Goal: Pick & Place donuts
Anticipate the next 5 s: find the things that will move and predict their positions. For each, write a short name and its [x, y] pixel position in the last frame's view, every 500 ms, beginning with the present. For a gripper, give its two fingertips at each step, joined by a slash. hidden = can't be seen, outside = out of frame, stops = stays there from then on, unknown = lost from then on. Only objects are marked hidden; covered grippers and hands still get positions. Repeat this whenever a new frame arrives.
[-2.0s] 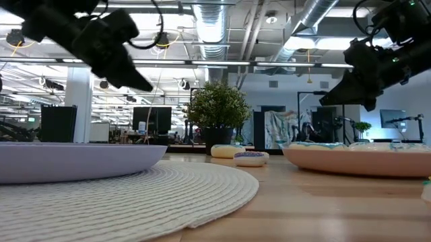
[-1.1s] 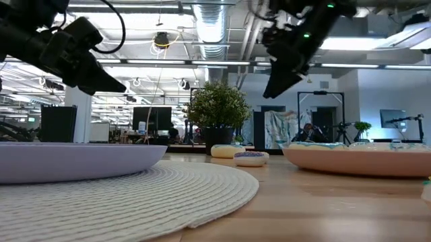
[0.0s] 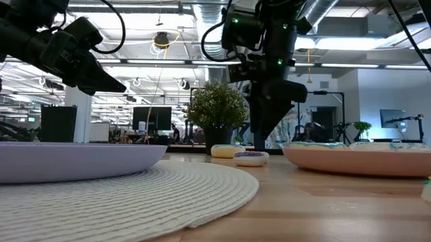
small white donut with orange base: [257, 157] [257, 157] [257, 157] [257, 157] [256, 157] [256, 157] [245, 134] [186, 97] [120, 96] [99, 126] hidden
robot's right gripper: [263, 138]/[254, 132] [263, 138]/[254, 134] [264, 138]/[254, 136] [262, 154]/[252, 150] [260, 162]/[251, 156] [259, 161]/[251, 157] [257, 145]/[253, 144] [167, 63]/[171, 78] [110, 99]/[122, 108] [88, 120]/[106, 131] [91, 121]/[110, 133]

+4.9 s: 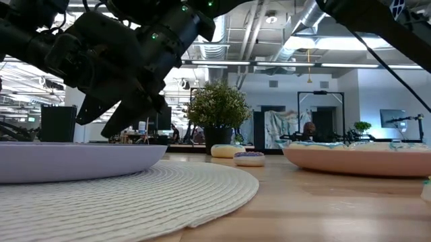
robot's left gripper: [127, 90]/[127, 90] [127, 90]/[127, 90] [126, 91]/[126, 91] [128, 91]/[128, 90] [115, 112]/[124, 107] [98, 134]/[118, 132] [84, 154]/[106, 158] [76, 154]/[97, 157] [68, 156]/[88, 160] [70, 158]/[86, 160] [85, 148]/[98, 149]
robot's right gripper: [87, 119]/[107, 132] [139, 78]/[151, 96] [233, 99]/[235, 109] [294, 77]/[296, 88] [304, 84]/[307, 94] stops

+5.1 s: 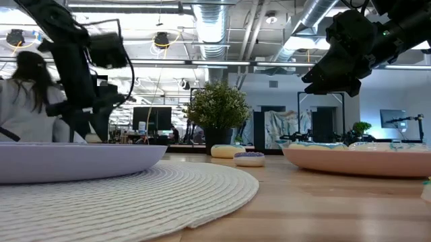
small teal-iced donut: [96, 138] [103, 96] [90, 75] [48, 97] [16, 125] [3, 131] hidden hidden hidden hidden hidden
robot's left gripper: [91, 142]/[104, 141] [126, 106]/[133, 92] [101, 80]/[92, 60] [33, 131]/[12, 126] [8, 147]/outside outside [20, 148]/outside [145, 98]/[141, 98] [154, 110]/[154, 111] [149, 94]/[149, 94] [149, 98]/[149, 98]
robot's right gripper: [303, 82]/[305, 91] [303, 82]/[305, 91] [302, 80]/[304, 90] [306, 77]/[307, 88] [309, 73]/[309, 84] [308, 73]/[309, 84] [308, 73]/[309, 84] [309, 73]/[309, 84] [309, 73]/[309, 85] [308, 73]/[308, 85] [269, 89]/[277, 98]

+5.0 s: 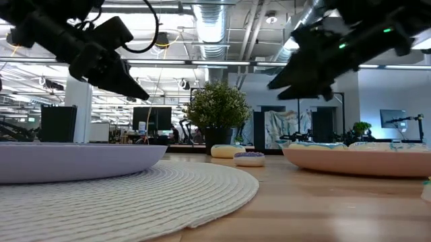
robot's left gripper: [149, 98]/[149, 98] [146, 105]/[146, 105] [148, 100]/[148, 100] [142, 99]/[142, 99] stops
robot's right gripper: [269, 89]/[277, 98] [231, 123]/[250, 127] [222, 123]/[242, 130] [233, 132]/[254, 138] [228, 133]/[247, 136] [235, 140]/[257, 142] [236, 141]/[259, 142] [235, 144]/[258, 145] [228, 160]/[254, 159] [221, 153]/[246, 154] [219, 149]/[243, 152]

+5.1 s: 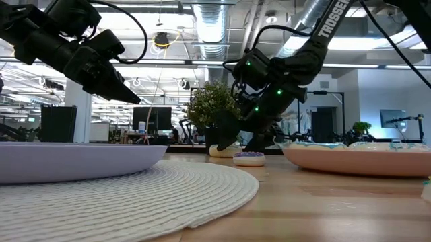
large yellow donut: [226, 151] [225, 151] [225, 151] [225, 151] [224, 151] [222, 150] [228, 139] [271, 116] [336, 120] [361, 131] [359, 137]
robot's right gripper: [219, 149]/[243, 151] [221, 149]/[240, 152] [221, 150]/[240, 152] [221, 150]/[240, 153] [222, 151]/[238, 153] [223, 151]/[235, 153] [227, 139]/[238, 142] [267, 109]/[278, 113] [352, 114]/[366, 118] [370, 136]/[384, 139] [361, 142]/[374, 145]

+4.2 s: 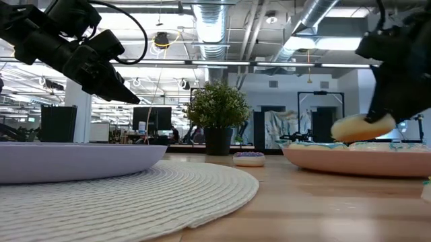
large yellow donut: [363, 128] [360, 133] [358, 139] [356, 143] [356, 142] [356, 142] [356, 142] [344, 142] [339, 143] [336, 144] [335, 145]
pink plate: [374, 162] [371, 162] [369, 162] [367, 162] [365, 162] [364, 162] [364, 162] [355, 162] [347, 162] [343, 162] [341, 162]
blue-iced yellow donut: [317, 149] [315, 149] [312, 149] [310, 149] [309, 149] [308, 149] [308, 149] [300, 149] [295, 149] [292, 149] [290, 149]
white donut with blue drizzle: [389, 151] [387, 151] [385, 151] [384, 151] [382, 151] [382, 151] [382, 151] [373, 148] [368, 150] [365, 151] [364, 151]
robot's right gripper: [369, 122]/[383, 126] [364, 141]/[378, 144] [360, 142]/[373, 145] [358, 141]/[378, 146] [359, 119]/[381, 131] [358, 122]/[379, 131] [367, 119]/[373, 123] [364, 152]/[365, 152] [344, 114]/[344, 114] [344, 150]/[344, 150] [325, 99]/[325, 99]

